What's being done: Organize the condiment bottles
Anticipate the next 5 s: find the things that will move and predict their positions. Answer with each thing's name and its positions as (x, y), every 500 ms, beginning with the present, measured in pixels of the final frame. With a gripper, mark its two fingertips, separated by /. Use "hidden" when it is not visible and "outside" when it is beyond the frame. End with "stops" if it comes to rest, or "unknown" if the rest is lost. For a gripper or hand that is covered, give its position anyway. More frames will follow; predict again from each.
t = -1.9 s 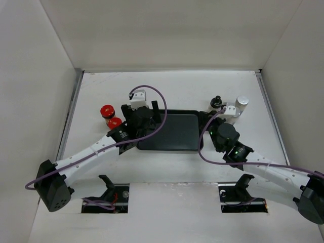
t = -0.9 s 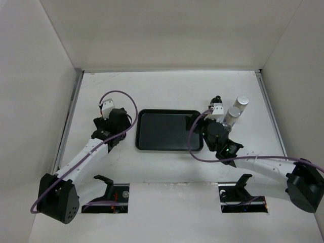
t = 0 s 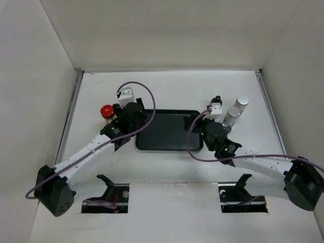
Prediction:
red-lid sauce jar: (140, 120) hidden (145, 109) (145, 109) (145, 109) (145, 109) hidden hidden (145, 109) hidden (145, 109)
red-lid sauce jar: (109, 114) (109, 114) (109, 114) hidden hidden hidden (144, 131) hidden hidden (161, 110) (161, 110)
robot's left gripper: (126, 112)/(140, 110) (139, 110)/(151, 108) (135, 103)/(152, 99) (101, 110)/(117, 100) (102, 116)/(113, 109) (103, 121)/(114, 115) (136, 122)/(149, 121) (155, 108)/(168, 109) (154, 102)/(170, 101) (161, 100)/(169, 100) (149, 123)/(156, 123)
robot's right gripper: (184, 116)/(197, 115) (184, 116)/(198, 115) (184, 115)/(198, 115) (183, 115)/(197, 115) (183, 116)/(197, 115) (183, 116)/(197, 115) (186, 115)/(200, 115) (189, 113)/(202, 114) (191, 113)/(202, 114) (203, 112)/(204, 112) (218, 114)/(236, 120)

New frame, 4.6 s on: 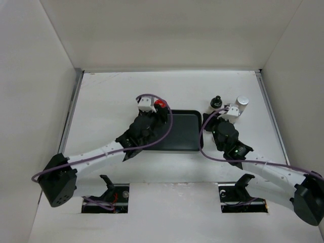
grey-lid glass shaker: hidden (220, 133) (214, 131) (193, 120) (175, 112) stops
black-capped white bottle: (215, 106) (215, 106) (215, 106) (215, 106) (215, 106) (215, 106) hidden hidden (191, 108) (190, 112) (191, 114)
robot's left gripper: (160, 107)/(166, 107) (143, 124)/(151, 124) (132, 126)/(145, 123) (126, 125)/(139, 121) stops
robot's right gripper: (204, 113)/(209, 114) (217, 117)/(235, 122) (220, 123)/(232, 127) (185, 100)/(198, 101) (168, 102)/(182, 101) (200, 86)/(216, 90) (206, 99)/(221, 101) (210, 101)/(221, 103) (194, 98)/(206, 99) (185, 109)/(200, 109) (205, 106)/(220, 110)

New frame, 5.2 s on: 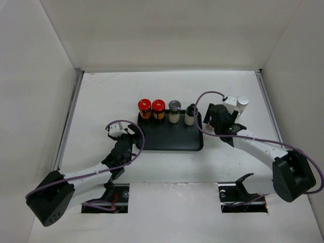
small white-lid jar: (213, 122) hidden hidden hidden hidden (147, 133) stops
tall silver-lid bottle with blue label: hidden (231, 118) (231, 118) hidden hidden hidden (214, 121) (194, 125) (171, 128) (162, 130) (161, 130)
robot's left gripper: (126, 128)/(139, 123) (127, 128)/(140, 123) (124, 127)/(136, 122) (113, 128)/(125, 120) (116, 129)/(127, 122) (127, 125)/(136, 122) stops
robot's right gripper: (209, 116)/(224, 120) (210, 116)/(222, 119) (180, 118)/(192, 117) (143, 130)/(155, 126) (161, 120)/(170, 118) (225, 110)/(241, 118) (228, 109)/(240, 114) (211, 111)/(224, 114) (163, 120)/(175, 118) (153, 123)/(170, 119) (230, 93)/(246, 102)

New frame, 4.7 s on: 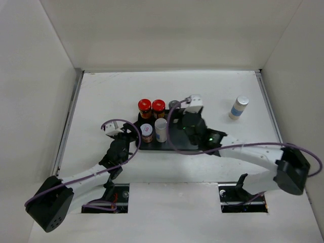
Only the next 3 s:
tall silver-lid bottle with blue label: (238, 108) hidden hidden (193, 124) (186, 127) (182, 128) (181, 128)
robot's left gripper: (126, 125)/(137, 121) (126, 126)/(137, 121) (126, 126)/(137, 121) (124, 126)/(137, 121) (120, 127)/(135, 120) (115, 122)/(131, 114) (118, 119)/(137, 112)
robot's right gripper: (169, 113)/(186, 112) (234, 93)/(250, 101) (235, 100)/(246, 105) (195, 116)/(207, 117) (174, 125)/(190, 123) (191, 105)/(209, 107) (216, 108)/(231, 116)

